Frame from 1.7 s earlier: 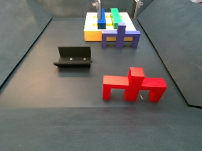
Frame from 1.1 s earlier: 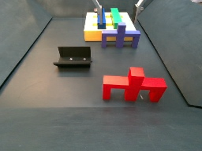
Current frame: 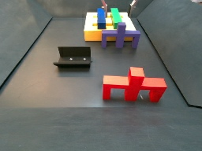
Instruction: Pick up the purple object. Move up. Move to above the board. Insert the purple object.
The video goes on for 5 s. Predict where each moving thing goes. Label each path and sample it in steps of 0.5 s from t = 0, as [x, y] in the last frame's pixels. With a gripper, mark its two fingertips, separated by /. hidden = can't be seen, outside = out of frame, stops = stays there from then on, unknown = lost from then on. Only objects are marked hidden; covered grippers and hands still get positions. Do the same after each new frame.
purple three-legged block: [121, 36] [121, 36] [121, 36] [121, 36] [121, 36] [121, 36] [122, 35] [122, 34] [123, 33] [124, 20] [128, 2]
gripper: [106, 16]/[128, 16] [107, 21]/[128, 21] [111, 26]/[132, 27] [112, 27]/[132, 28] [112, 28]/[132, 28] [117, 28]/[129, 28] [117, 26]/[126, 26] [117, 27]/[126, 27] [118, 27]/[127, 27] [119, 14]/[129, 14] outside

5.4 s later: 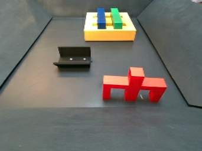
purple three-legged block: hidden hidden hidden [107, 1] [109, 2] [109, 3] [109, 3] [109, 5] [109, 6] stops

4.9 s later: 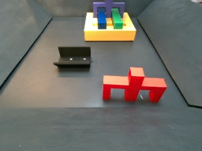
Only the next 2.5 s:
gripper: outside outside outside outside outside [104, 3]/[111, 3]

